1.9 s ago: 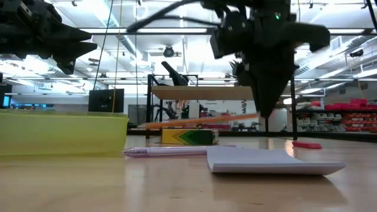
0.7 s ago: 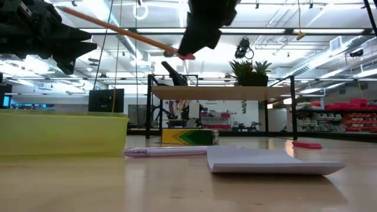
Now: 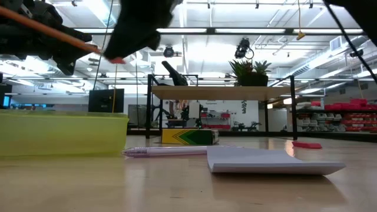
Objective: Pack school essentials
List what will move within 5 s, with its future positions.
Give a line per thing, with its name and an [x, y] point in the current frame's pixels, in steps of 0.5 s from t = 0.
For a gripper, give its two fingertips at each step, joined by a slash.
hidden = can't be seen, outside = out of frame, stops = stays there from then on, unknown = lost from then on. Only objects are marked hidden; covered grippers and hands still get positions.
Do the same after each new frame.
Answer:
orange pencil: [52, 32] [46, 90] [46, 110] [53, 139] [56, 150] stops
light purple pen: [181, 151] [181, 151] [181, 151] [181, 151] [181, 151] [181, 151] [181, 151] [181, 151] [181, 151] [188, 148] [174, 93]
robot's right gripper: [108, 57]/[108, 59] [92, 105]/[94, 106] [98, 124]/[98, 124] [111, 129]/[111, 129] [105, 116]/[105, 117] [145, 87]/[144, 88] [204, 137]/[198, 137] [233, 154]/[222, 151] [237, 163]/[230, 160] [236, 158]/[232, 157] [217, 92]/[214, 92]

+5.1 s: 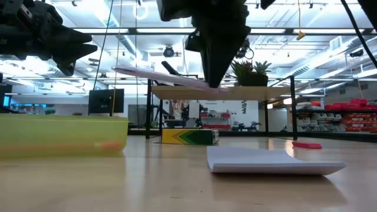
light purple pen: [170, 79] [112, 48] [81, 29] [82, 9] [34, 48] [50, 93] [62, 106] hidden hidden hidden hidden
robot's right gripper: [213, 87]/[211, 88] [153, 71]/[152, 73] [114, 56]/[114, 58] [99, 30]/[100, 32] [75, 85]/[77, 86] [98, 120]/[99, 121] [106, 132]/[107, 131] [117, 91]/[118, 91] [174, 110]/[174, 108] [158, 81]/[163, 84] [97, 88]/[107, 90]

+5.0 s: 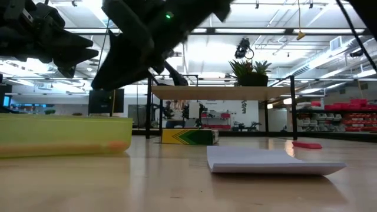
orange pencil: [59, 149] [59, 149] [59, 149] [55, 142] [37, 143] [34, 155] stops
translucent yellow pencil case: [64, 136] [64, 136] [64, 136] [62, 128] [59, 127] [58, 137] stops
robot's right gripper: [97, 88]/[107, 90] [100, 101]/[105, 100] [104, 119]/[108, 117] [108, 125]/[113, 124] [100, 125]/[108, 126] [93, 112]/[103, 113] [134, 119]/[139, 116] [181, 95]/[186, 94] [200, 107]/[209, 108] [183, 105]/[192, 105] [173, 114]/[182, 110]

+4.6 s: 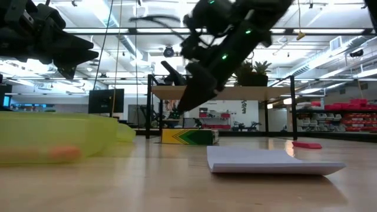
yellow and green crayon box: [190, 137] [190, 137] [190, 137] [190, 137] [190, 137] [190, 137] [185, 129] [156, 90] [118, 64] [68, 70] [39, 88]
robot's right gripper: [177, 112]/[185, 109] [175, 115]/[184, 111] [181, 121]/[193, 117] [185, 124]/[196, 121] [195, 139]/[205, 136] [197, 141]/[204, 139] [197, 141]/[204, 139] [168, 105]/[174, 109] [128, 54]/[140, 69] [69, 84]/[89, 95] [44, 86]/[70, 101]

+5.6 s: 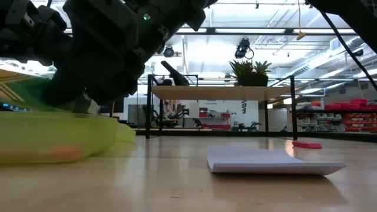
yellow and green crayon box: [37, 94] [37, 98] [38, 104] [38, 123] [38, 131] stops
robot's right gripper: [48, 98]/[71, 113] [51, 103]/[74, 116] [51, 103]/[75, 116] [50, 104]/[77, 117] [70, 81]/[92, 96] [163, 114]/[169, 110] [236, 120]/[238, 115] [285, 130]/[302, 127] [293, 138]/[313, 135] [295, 142]/[316, 139] [299, 149]/[319, 146]

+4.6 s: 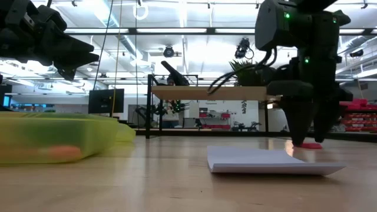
pink eraser: [307, 145] [308, 145] [308, 145] [309, 145] [298, 138] [239, 100] [178, 69] [62, 49] [36, 67] [36, 94] [41, 119]
robot's right gripper: [296, 146]/[318, 143] [300, 149]/[318, 146] [304, 149]/[317, 147] [309, 148]/[313, 148] [307, 146]/[310, 145] [241, 101]/[244, 103] [180, 57]/[182, 62] [66, 46]/[71, 54] [13, 68]/[20, 76] [48, 102]/[52, 106] [53, 108]/[58, 111]

